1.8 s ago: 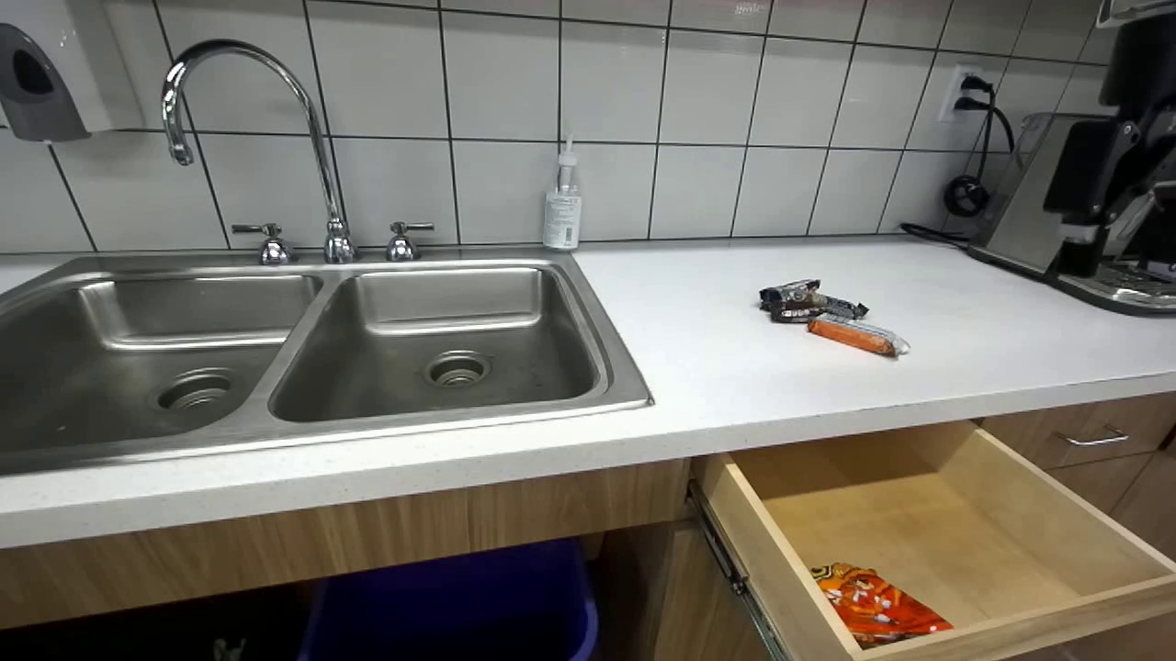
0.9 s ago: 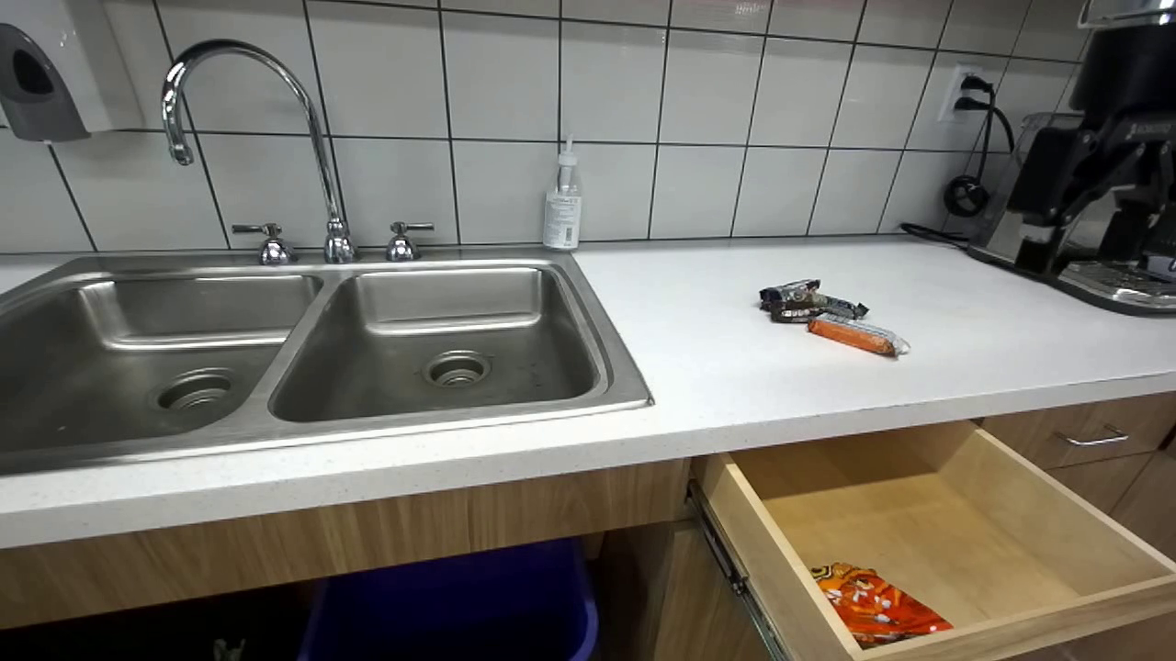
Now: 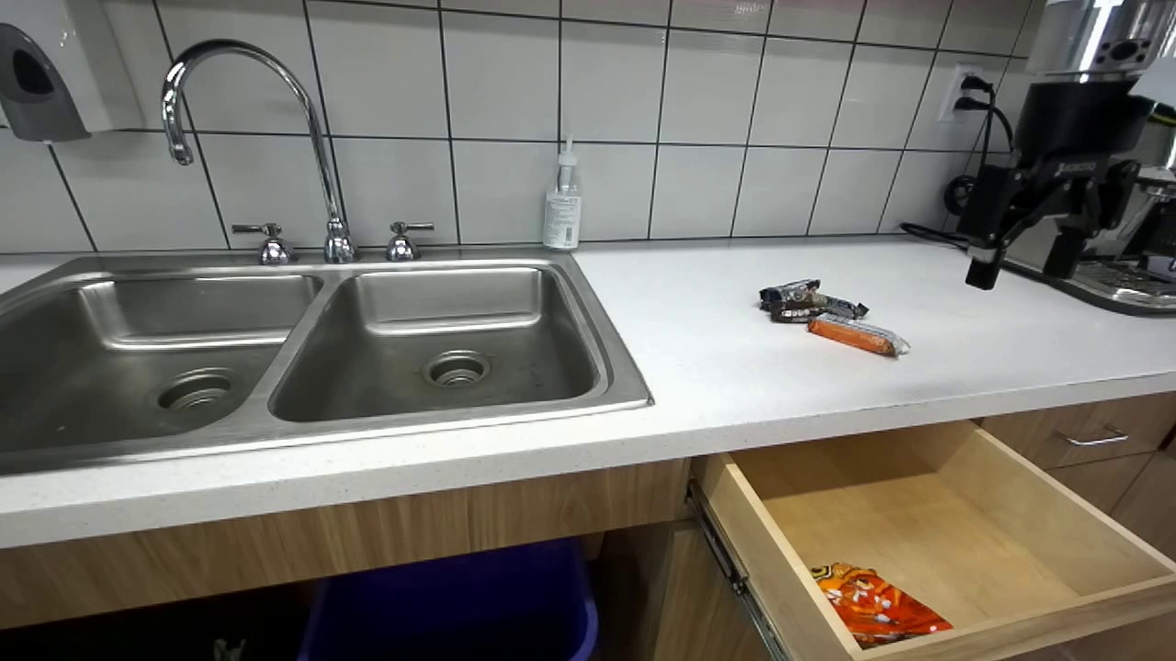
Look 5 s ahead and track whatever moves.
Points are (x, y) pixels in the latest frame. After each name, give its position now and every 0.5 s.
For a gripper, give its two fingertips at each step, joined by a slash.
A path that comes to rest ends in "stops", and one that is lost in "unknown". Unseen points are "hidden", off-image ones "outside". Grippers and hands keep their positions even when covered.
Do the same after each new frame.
gripper: (1051, 275)/(984, 287) (1022, 279)/(960, 291) (988, 284)/(934, 297) (957, 291)/(911, 306) (934, 298)/(895, 314) (915, 308)/(883, 325) (903, 311)/(875, 327) (895, 316)/(869, 331) (889, 321)/(862, 335) (882, 322)/(856, 337) (879, 322)/(853, 337)

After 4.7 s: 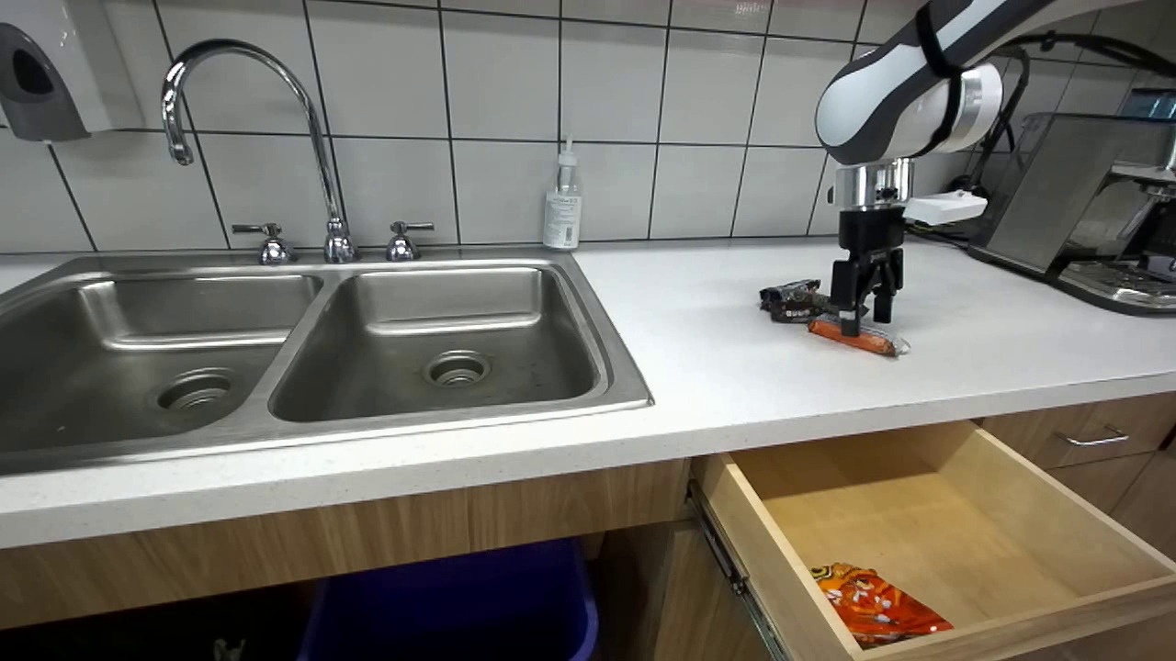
orange and silver snack bar: (858, 336) (858, 336) (861, 334) (859, 334) (867, 330) (894, 332) (933, 352) (973, 389) (1012, 431) (1048, 463) (1072, 480)
gripper: (880, 323)/(854, 337) (877, 325)/(854, 338) (871, 334)/(859, 341) (867, 334)/(856, 340) (873, 330)/(862, 337) (902, 332)/(891, 339) (944, 350)/(934, 359) (981, 383)/(973, 395) (1019, 427)/(1010, 442) (1055, 457)/(1049, 476) (1077, 471)/(1072, 492)

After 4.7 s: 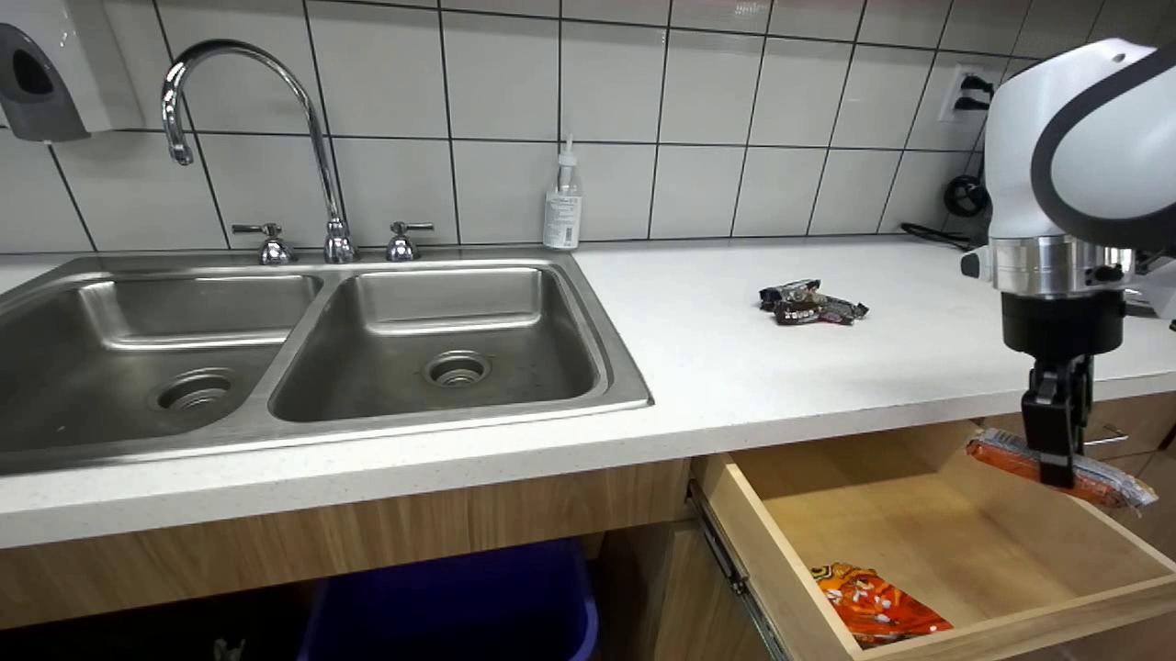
orange and silver snack bar: (1060, 472) (1077, 484) (1089, 499) (1084, 507) (1061, 518) (1025, 549) (1009, 564) stops
gripper: (1063, 463)/(1058, 483) (1084, 476)/(1079, 496) (1095, 491)/(1090, 512) (1089, 503)/(1084, 523) (1074, 498)/(1068, 517) (1060, 497)/(1053, 517) (1058, 473)/(1042, 513) (1056, 449)/(1038, 487) (1054, 409)/(1034, 446) (1042, 374)/(1021, 409) (1022, 339)/(1003, 373)

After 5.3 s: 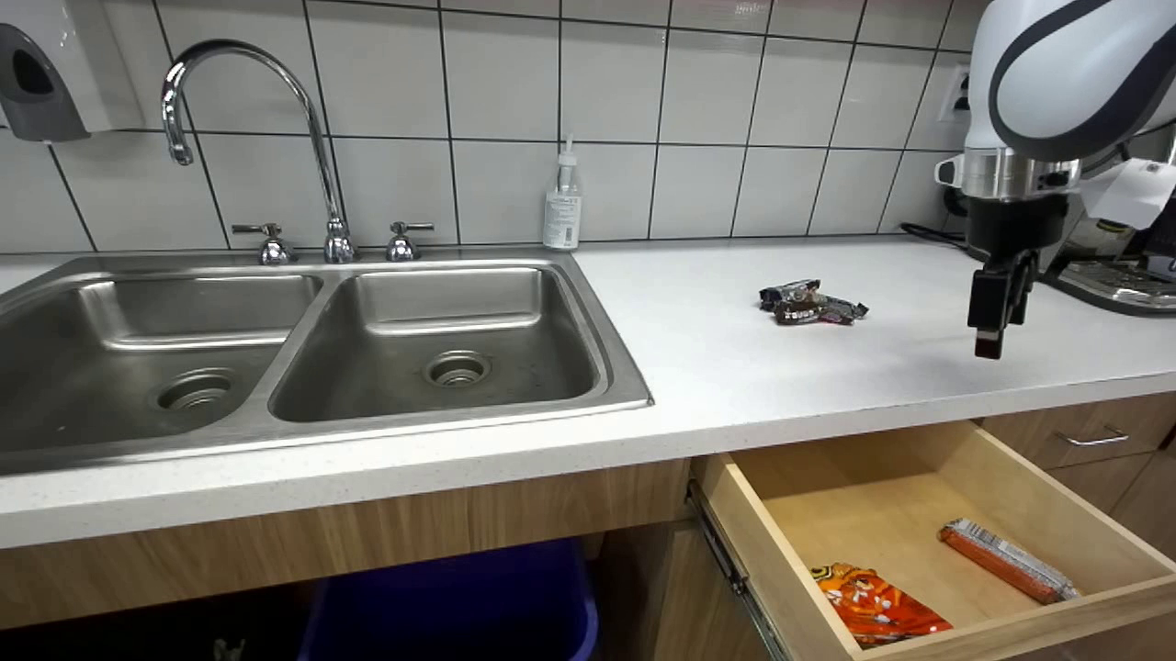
gripper: (1008, 323)/(992, 356) (977, 305)/(970, 337) (947, 297)/(948, 328) (919, 292)/(927, 322) (898, 284)/(907, 313) (897, 285)/(906, 314) (873, 288)/(881, 318) (855, 294)/(861, 325) (838, 292)/(843, 321) (822, 297)/(827, 324) (815, 301)/(821, 326)

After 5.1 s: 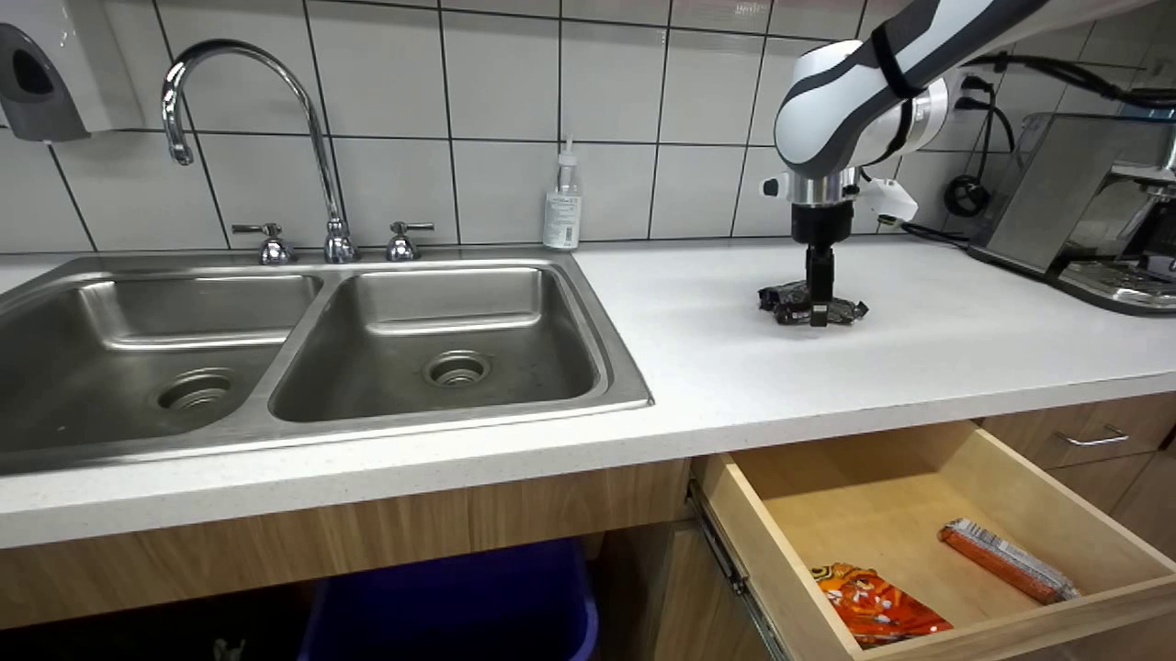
dark brown protein bar: (816, 314) (816, 314) (816, 314) (818, 316) (820, 318) (820, 318) (821, 321) (824, 323) (829, 326) (837, 332) (847, 340)
gripper: (815, 302)/(821, 326) (817, 304)/(825, 327) (818, 307)/(828, 329) (822, 320)/(832, 342) (825, 321)/(835, 343) (828, 316)/(839, 338) (831, 325)/(837, 339) (835, 332)/(837, 336) (838, 334)/(840, 338) (844, 337)/(846, 341) (856, 349)/(859, 354)

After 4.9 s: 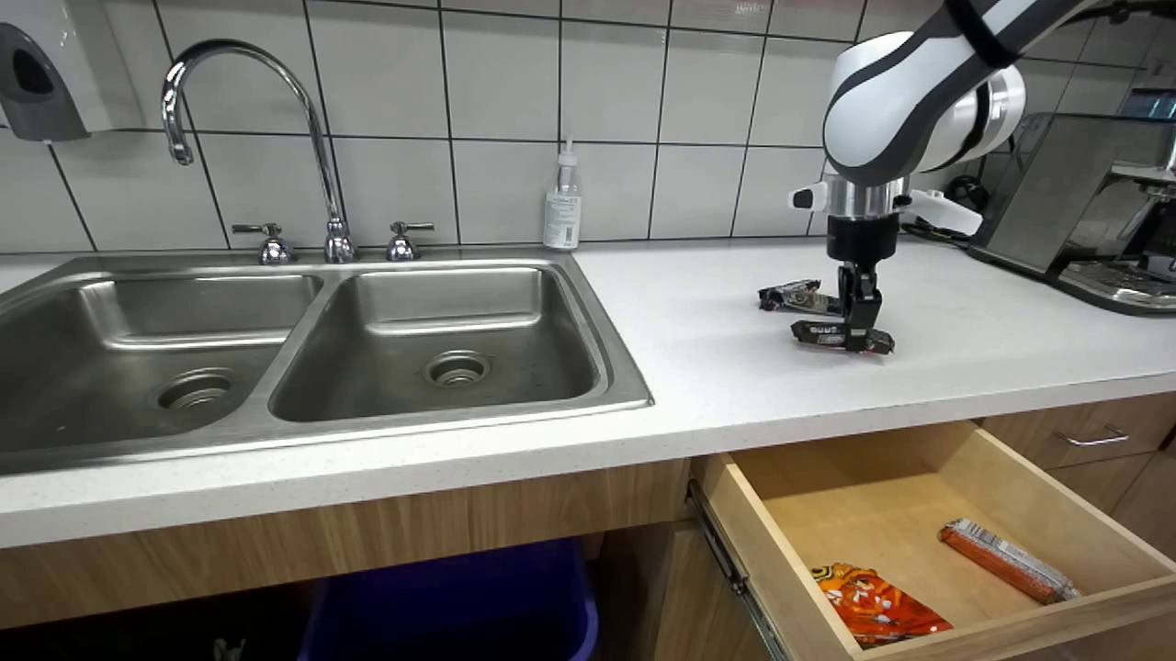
dark brown protein bar: (843, 336) (857, 350) (875, 364) (898, 381) (953, 410) (1007, 436) (1030, 449) (1032, 470) (1021, 500) (1003, 528) (987, 553)
gripper: (852, 345)/(855, 350) (867, 357)/(871, 363) (876, 376)/(879, 382) (902, 390)/(905, 398) (963, 417)/(969, 426) (1018, 448)/(1026, 457) (1040, 448)/(1048, 458) (1040, 476)/(1048, 486) (1040, 500)/(1047, 510) (1034, 508)/(1041, 518) (1023, 478)/(1054, 522)

